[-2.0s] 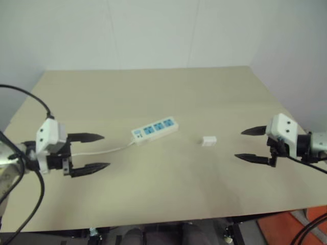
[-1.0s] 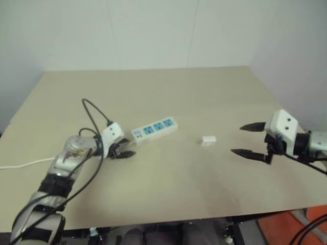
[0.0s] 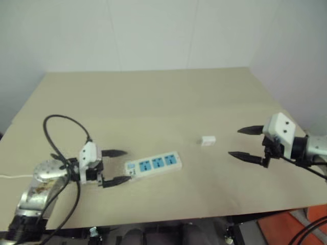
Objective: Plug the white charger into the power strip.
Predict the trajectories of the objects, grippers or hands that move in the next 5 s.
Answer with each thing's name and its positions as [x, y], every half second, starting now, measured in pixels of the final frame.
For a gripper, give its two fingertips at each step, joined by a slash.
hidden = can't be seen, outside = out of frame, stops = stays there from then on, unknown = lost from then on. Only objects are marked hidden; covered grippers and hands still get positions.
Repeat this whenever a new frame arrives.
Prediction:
white power strip with blue sockets: [153, 165] [156, 165] [159, 165] [167, 169] [173, 170] [172, 169] [170, 168] stops
white charger: [208, 141] [209, 141] [209, 142] [209, 142] [213, 142] [211, 142] [207, 144] [212, 141] [222, 152] [225, 163] [228, 173]
left gripper: [128, 153]/[131, 177] [136, 153]/[142, 175] [143, 158]/[148, 179] [149, 161]/[152, 181] [155, 161]/[158, 181] [154, 161]/[157, 181] [152, 161]/[156, 181] [152, 161]/[156, 181] [151, 161]/[155, 181] stops
right gripper: [237, 131]/[228, 153] [235, 132]/[225, 153] [232, 133]/[222, 154] [218, 121]/[209, 141] [213, 121]/[206, 138] [209, 134]/[211, 153] [207, 137]/[209, 150] [212, 135]/[214, 147] [215, 146]/[225, 155] [213, 157]/[231, 163] [213, 166]/[237, 169]

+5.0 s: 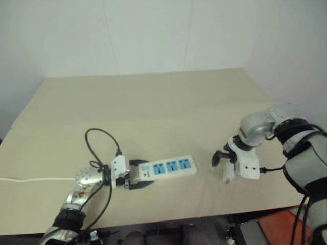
white charger: [228, 173] [227, 172] [226, 172] [230, 174] [230, 174] [230, 174] [230, 173] [203, 127] [193, 98] [178, 111] [168, 138]
left gripper: [150, 162]/[154, 181] [149, 162]/[153, 181] [148, 161]/[152, 181] [150, 161]/[155, 181] [150, 161]/[155, 181] [150, 161]/[155, 181] [149, 162]/[154, 181] [150, 161]/[155, 181] [149, 161]/[153, 181] [147, 159]/[151, 178] [147, 156]/[151, 176]
right gripper: [213, 166]/[237, 169] [220, 143]/[233, 156] [228, 127]/[225, 144] [228, 158]/[229, 151] [222, 167]/[239, 165] [217, 171]/[237, 172] [221, 169]/[232, 169] [195, 120]/[199, 124] [188, 90]/[196, 89] [172, 107]/[179, 101] [161, 138]/[163, 129]

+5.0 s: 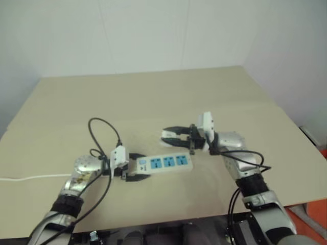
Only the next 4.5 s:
white charger: [168, 138] [161, 152] [157, 153] [157, 154] [158, 155] [158, 156] stops
left gripper: [147, 156]/[151, 176] [147, 155]/[151, 174] [148, 155]/[151, 174] [148, 155]/[151, 174] [148, 155]/[152, 175] [148, 156]/[151, 175] [146, 157]/[150, 176] [147, 157]/[151, 178] [146, 156]/[149, 177] [128, 144]/[133, 167]
right gripper: [161, 138]/[163, 129] [153, 154]/[154, 145] [150, 154]/[151, 145] [150, 156]/[151, 147] [151, 157]/[152, 148] [150, 158]/[151, 149] [148, 159]/[149, 150] [151, 170]/[153, 151] [172, 162]/[175, 140] [201, 147]/[211, 128]

